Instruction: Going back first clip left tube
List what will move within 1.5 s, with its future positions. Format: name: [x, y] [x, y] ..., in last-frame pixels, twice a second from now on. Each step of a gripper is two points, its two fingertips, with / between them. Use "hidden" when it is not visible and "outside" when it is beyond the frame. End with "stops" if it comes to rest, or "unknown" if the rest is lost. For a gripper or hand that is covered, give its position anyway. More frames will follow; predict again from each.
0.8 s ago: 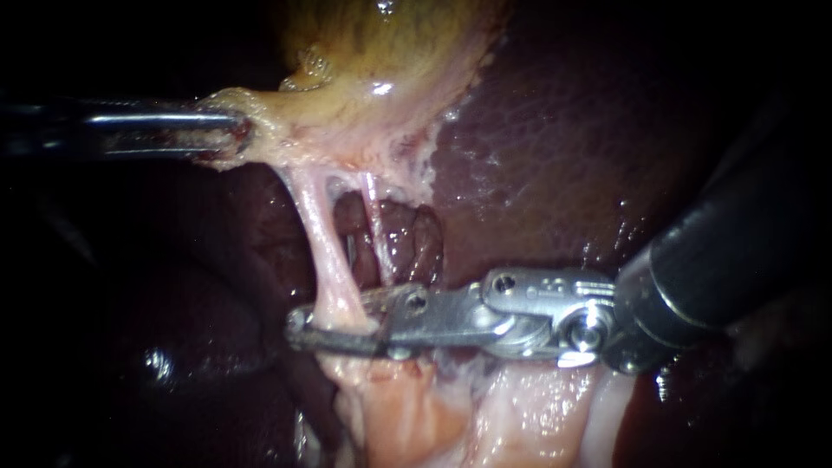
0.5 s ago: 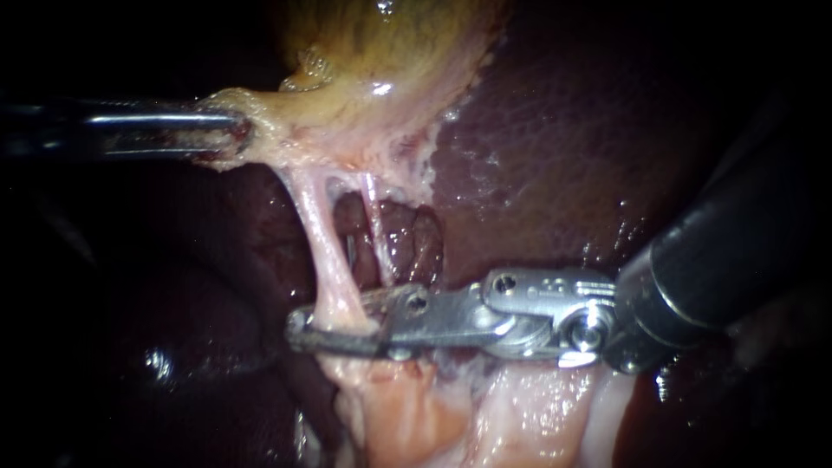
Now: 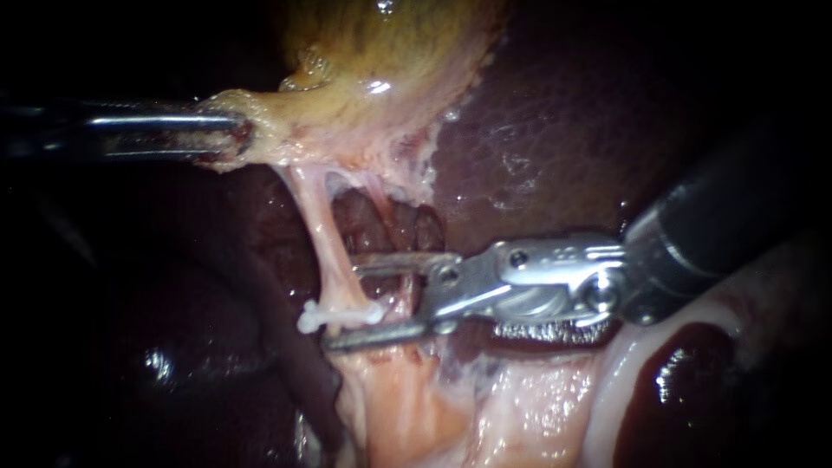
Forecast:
white surgical clip: [339, 315] [339, 315] [348, 320] [359, 325]
yellow-green gallbladder with tubes: [368, 94] [368, 94] [383, 96] [395, 100]
left gripper: [251, 122]/[246, 149] [255, 125]/[250, 151] [294, 124]/[287, 149] [334, 129]/[326, 155]
right gripper: [328, 264]/[325, 344] [465, 224]/[467, 311] [502, 221]/[504, 308] [502, 221]/[506, 309]

